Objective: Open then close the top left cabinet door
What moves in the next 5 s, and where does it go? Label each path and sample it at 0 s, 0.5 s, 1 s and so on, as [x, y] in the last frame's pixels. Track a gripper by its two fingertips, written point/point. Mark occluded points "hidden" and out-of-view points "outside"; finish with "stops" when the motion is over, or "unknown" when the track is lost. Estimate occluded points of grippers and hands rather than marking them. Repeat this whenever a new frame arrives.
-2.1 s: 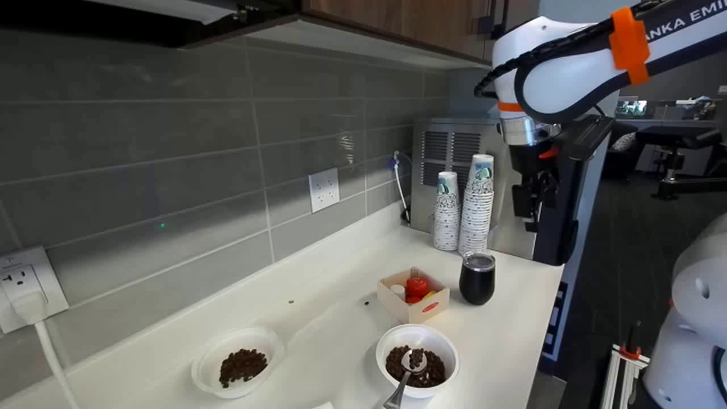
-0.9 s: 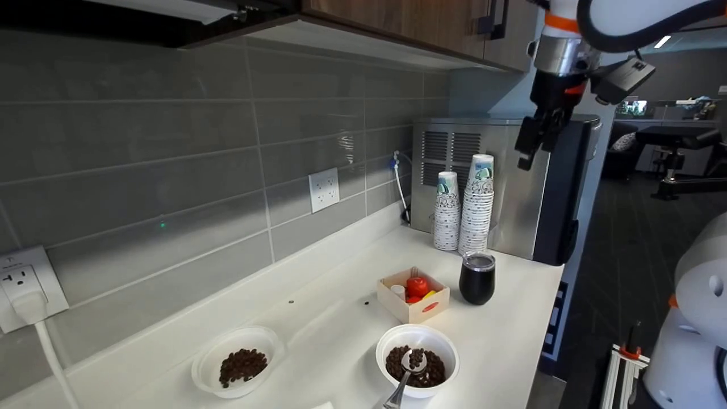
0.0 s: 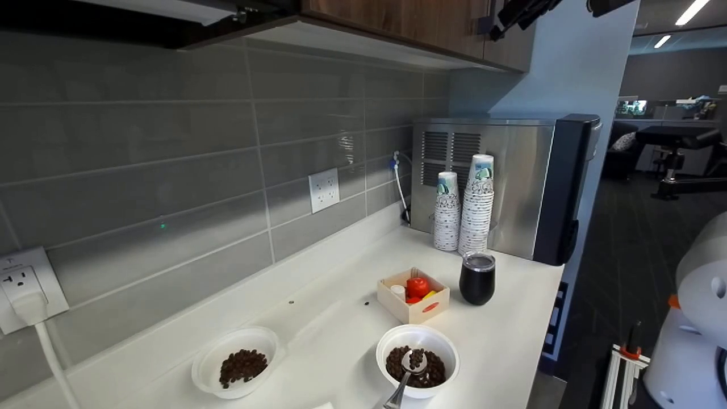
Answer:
brown wooden cabinet door: [413, 19] [413, 19] [413, 19] [413, 19] [413, 19] [413, 19] [415, 19] [418, 19] [425, 19] [437, 18] [454, 17]
gripper: [520, 27]/[494, 38] outside outside outside outside outside outside outside outside outside outside

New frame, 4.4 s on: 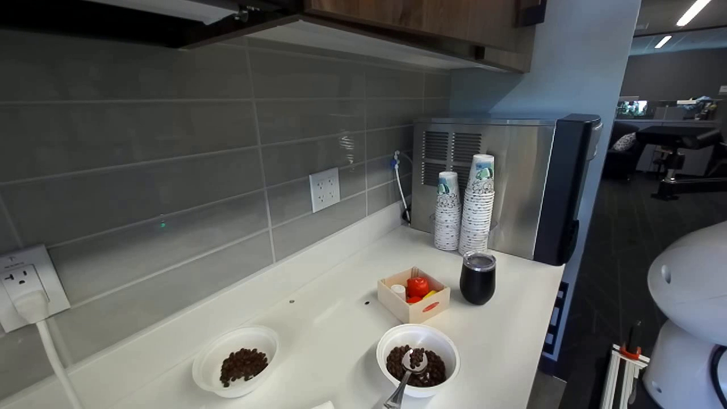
brown wooden cabinet door: [434, 18] [451, 17] [468, 17] [484, 16] [493, 15] [499, 15] [506, 14] [510, 14] [505, 14] [498, 15] [475, 16]

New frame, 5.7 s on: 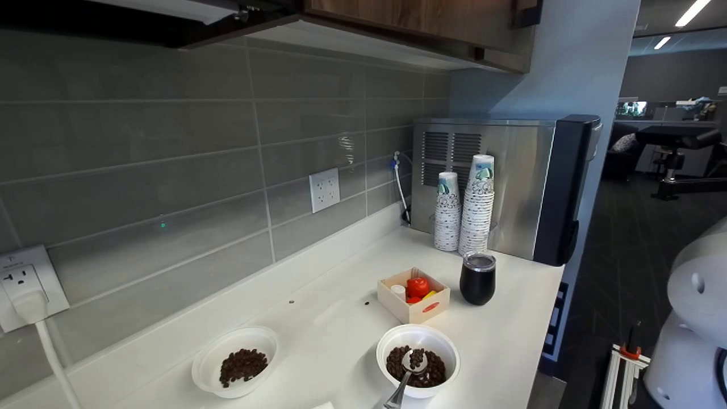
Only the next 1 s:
brown wooden cabinet door: [432, 18] [413, 19] [413, 19]
gripper: outside outside [530, 1]/[507, 6]

